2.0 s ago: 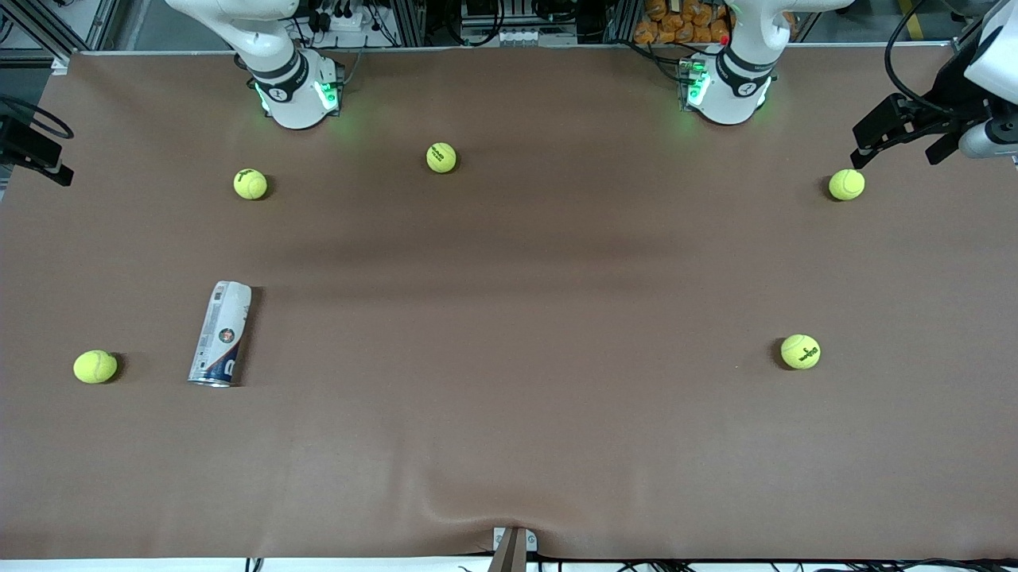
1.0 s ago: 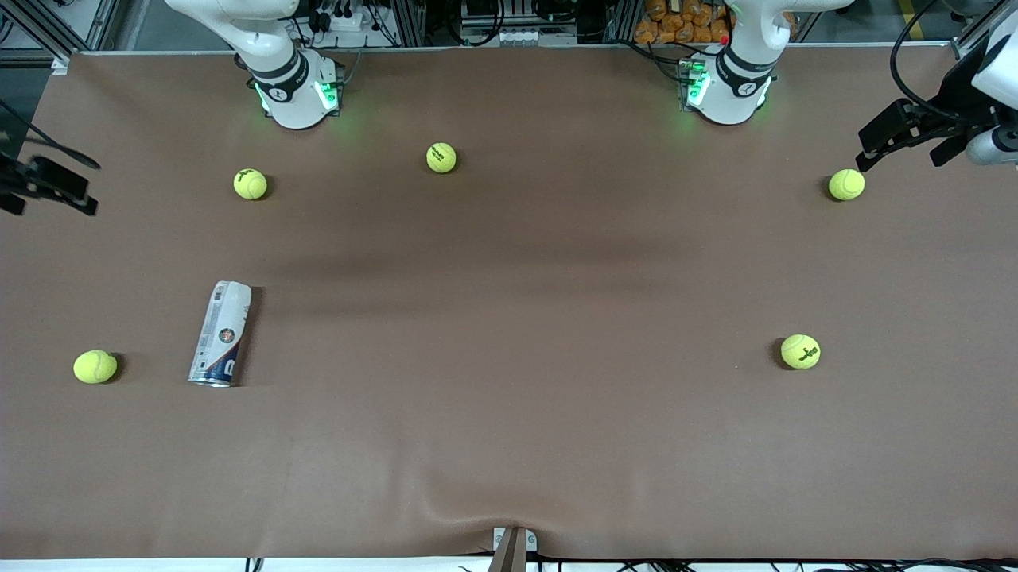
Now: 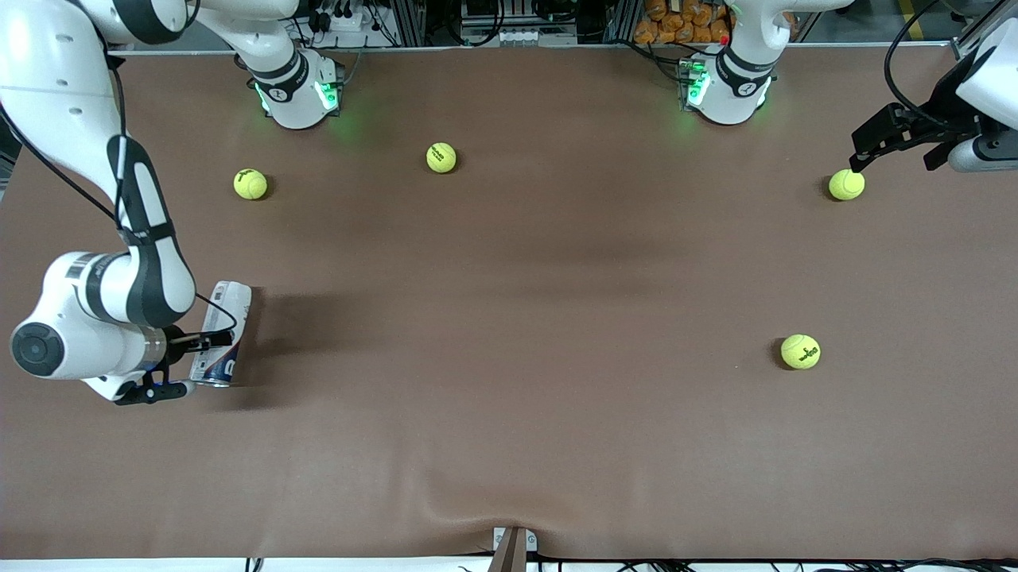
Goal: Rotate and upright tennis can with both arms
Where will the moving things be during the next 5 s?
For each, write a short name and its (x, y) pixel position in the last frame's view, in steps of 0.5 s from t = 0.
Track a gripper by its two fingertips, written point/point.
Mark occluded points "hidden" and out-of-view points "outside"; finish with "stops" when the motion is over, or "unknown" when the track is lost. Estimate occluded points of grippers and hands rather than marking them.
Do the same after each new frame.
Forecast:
white and blue tennis can: (221, 334) (221, 334) (221, 334) (253, 341) (356, 335) (482, 302) (506, 296) stops
robot's left gripper: (855, 167)/(923, 164) (854, 167)/(922, 164) (849, 167)/(917, 165) (850, 169)/(918, 166) (852, 168)/(921, 165) (854, 166)/(923, 166) (864, 164)/(934, 163) (871, 164)/(942, 162) (878, 163)/(949, 162) (870, 173)/(939, 172) (863, 181)/(932, 181)
robot's right gripper: (183, 347)/(226, 341) (197, 340)/(238, 334) (207, 334)/(241, 328) (219, 351)/(242, 336) (351, 350)/(366, 320) (464, 324)/(467, 290) (507, 310)/(504, 273) (506, 312)/(504, 274) (397, 328)/(419, 283) (210, 326)/(254, 290) (113, 218)/(172, 201)

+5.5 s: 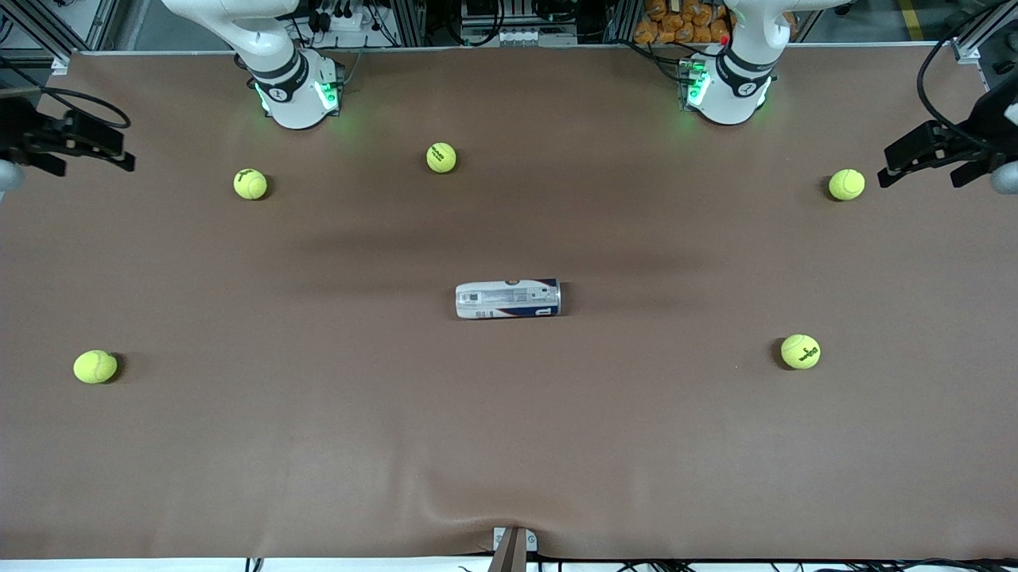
robot's left gripper: (882, 182)/(949, 181) (883, 177)/(951, 177) (834, 204)/(890, 206) (768, 240)/(812, 243) (701, 271)/(735, 271) (648, 298)/(682, 294) (626, 315)/(657, 311) (579, 322)/(606, 319) (566, 307)/(586, 303) (559, 303)/(572, 296) (542, 298)/(551, 291)
robot's right gripper: (71, 170)/(135, 165) (30, 159)/(100, 162) (20, 176)/(91, 177) (22, 181)/(91, 184) (21, 183)/(89, 189) (8, 165)/(72, 175) (28, 174)/(94, 180) stops

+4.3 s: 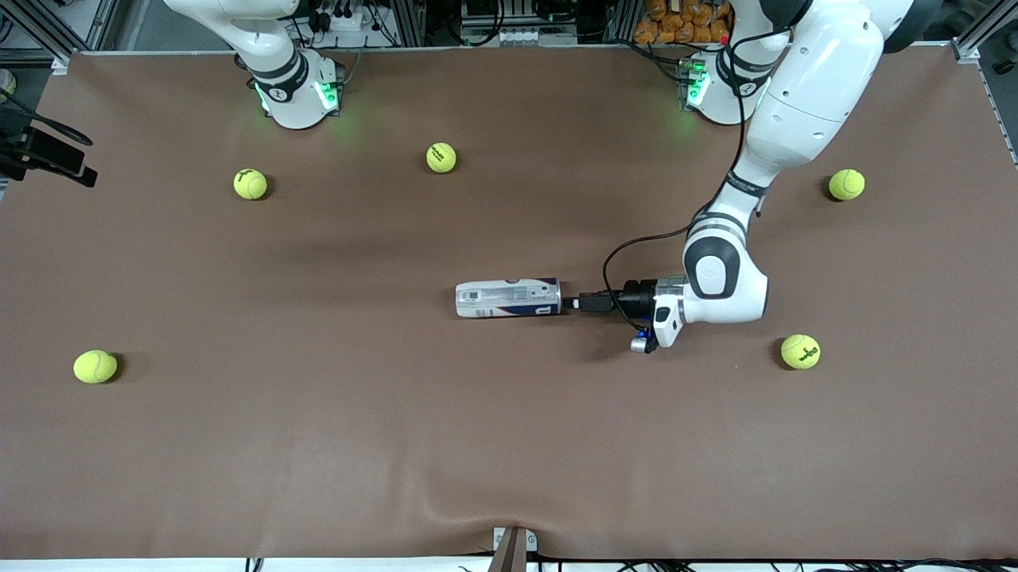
white and blue tennis can: (507, 299) (507, 301) (507, 304) (510, 305) (516, 306) (528, 301) (525, 290) (519, 279) (513, 271) (506, 264) (506, 264)
robot's left gripper: (563, 304)/(578, 298) (550, 300)/(560, 292) (535, 300)/(539, 294) (536, 320)/(537, 319) (543, 321)/(544, 321) (553, 307)/(554, 307) (527, 283)/(528, 283) (512, 274)/(513, 274) (492, 260)/(494, 259) (478, 262)/(505, 260) (495, 239)/(548, 232)

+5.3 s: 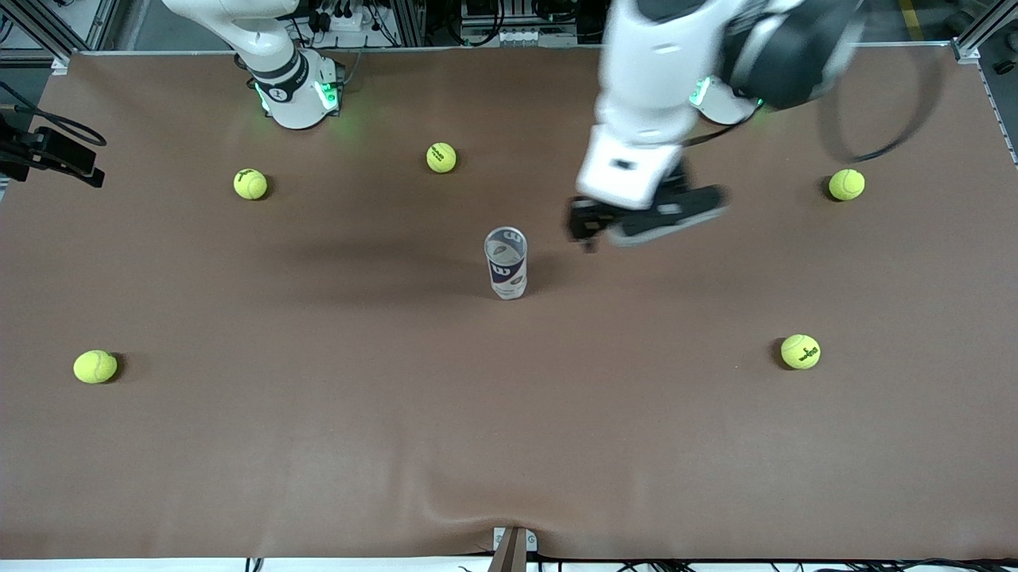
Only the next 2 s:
robot's left gripper: (588, 246)/(646, 227) (770, 228)/(836, 212) (796, 207)/(862, 195) (828, 208)/(898, 201) (874, 206)/(944, 201)

